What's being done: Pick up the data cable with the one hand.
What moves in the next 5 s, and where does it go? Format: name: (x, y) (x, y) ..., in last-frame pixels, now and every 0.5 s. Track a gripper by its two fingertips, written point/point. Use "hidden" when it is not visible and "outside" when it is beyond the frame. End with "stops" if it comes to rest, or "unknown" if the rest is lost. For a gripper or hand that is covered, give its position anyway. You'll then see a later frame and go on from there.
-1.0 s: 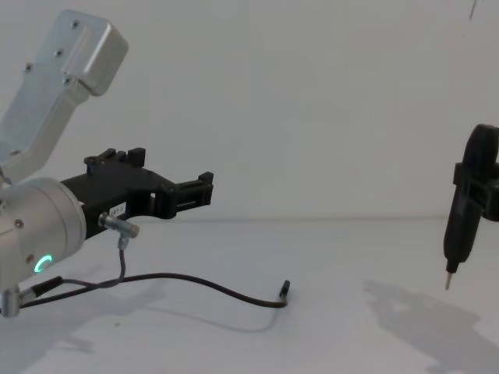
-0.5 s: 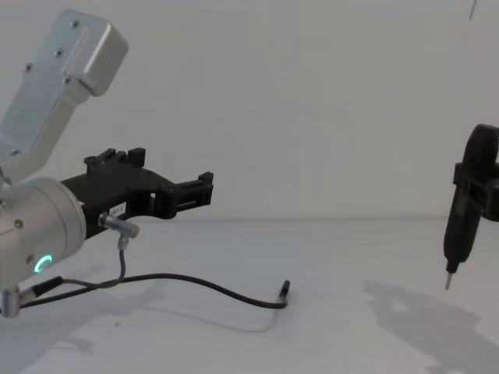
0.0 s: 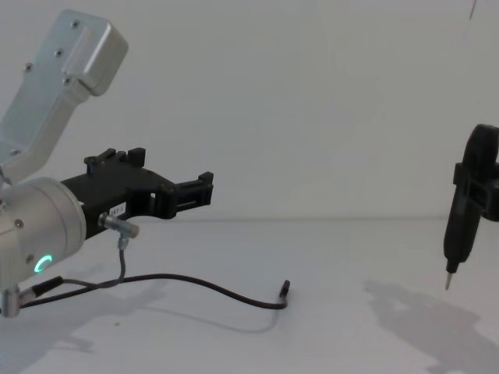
left gripper: (138, 157)/(207, 188) (150, 161)/(216, 195) (162, 164)/(226, 202) (208, 197)/(262, 247) (246, 246)/(291, 309) (249, 260)/(294, 319) (242, 255)/(289, 307) (240, 257)/(287, 308) (241, 260)/(286, 314) (248, 266)/(286, 323) (257, 275)/(280, 311)

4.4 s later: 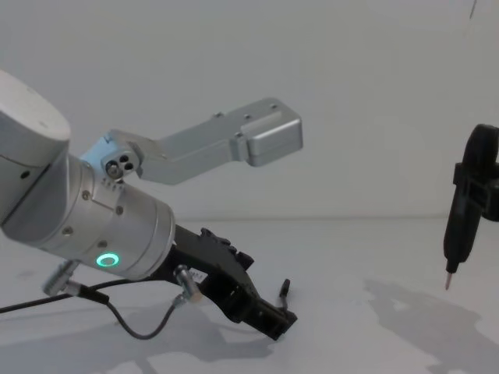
black data cable: (158, 278) (156, 282) (154, 285) (160, 276) (177, 247) (194, 223) (203, 214) (206, 211) stops
black test pen: (469, 200) (469, 200) (469, 200) (480, 183) (493, 178) (496, 152) (489, 106) (481, 81) (473, 74) (469, 75) (470, 77)
left gripper: (246, 264)/(287, 325) (255, 274)/(281, 313) (263, 283)/(275, 301) (277, 275)/(282, 284) (300, 235)/(306, 245) (323, 200)/(328, 211) (335, 186)/(340, 198) (337, 182)/(343, 194) stops
right gripper: (458, 174)/(473, 188) (458, 174)/(473, 188) (458, 174)/(473, 188) (472, 155)/(486, 168) outside outside outside outside (481, 23)/(495, 31) (479, 25)/(494, 34) (478, 27)/(493, 36)

